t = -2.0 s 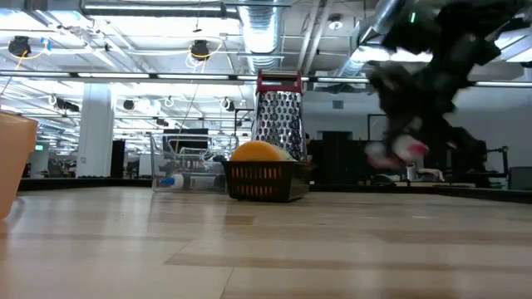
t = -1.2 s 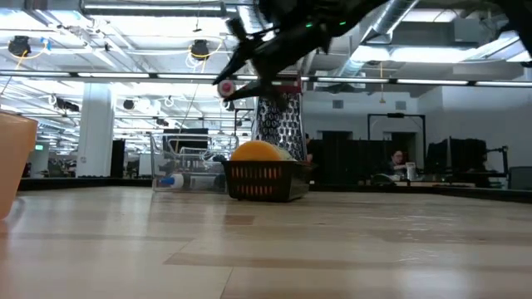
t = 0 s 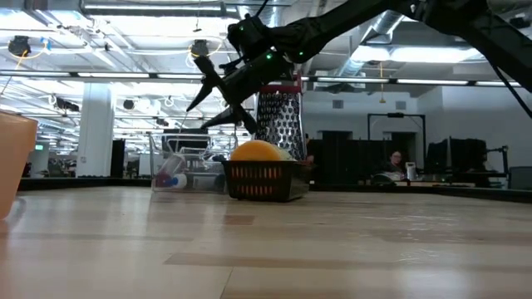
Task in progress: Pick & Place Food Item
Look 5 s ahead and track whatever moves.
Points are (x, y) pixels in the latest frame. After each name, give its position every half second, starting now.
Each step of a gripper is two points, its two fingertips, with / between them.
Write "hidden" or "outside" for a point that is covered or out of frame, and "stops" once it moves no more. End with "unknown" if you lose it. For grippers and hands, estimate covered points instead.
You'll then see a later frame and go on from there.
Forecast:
robot's right gripper: (187, 110)/(200, 126) (217, 61)/(227, 71) (331, 111)/(331, 111) (339, 166)/(339, 166) (318, 181)/(318, 181) (309, 175)/(309, 175) (305, 172)/(305, 172) (301, 169)/(301, 169) (298, 167)/(298, 167) (297, 166)/(297, 166) (280, 149)/(280, 149)

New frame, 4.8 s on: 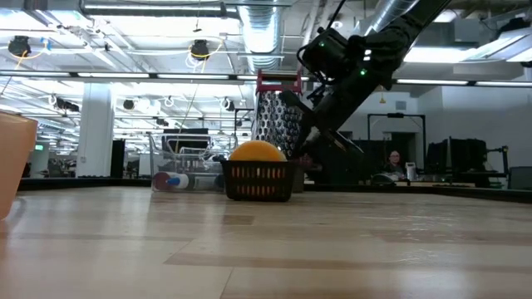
robot's left gripper: outside outside outside (135, 20)/(133, 18) (109, 35)/(109, 35) (116, 60)/(116, 60) (124, 76)/(123, 76) (124, 89)/(124, 89) stops
robot's right gripper: (291, 161)/(291, 161) (247, 66)/(247, 66) (295, 10)/(295, 10) outside outside outside outside outside (404, 32)/(404, 32) (415, 76)/(415, 76) (416, 104)/(416, 104)

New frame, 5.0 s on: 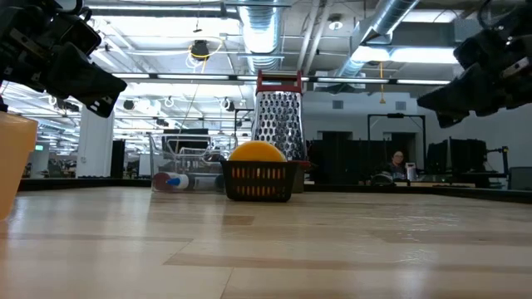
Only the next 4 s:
robot's right gripper: (416, 104)/(416, 104) (418, 121)/(418, 121) stops

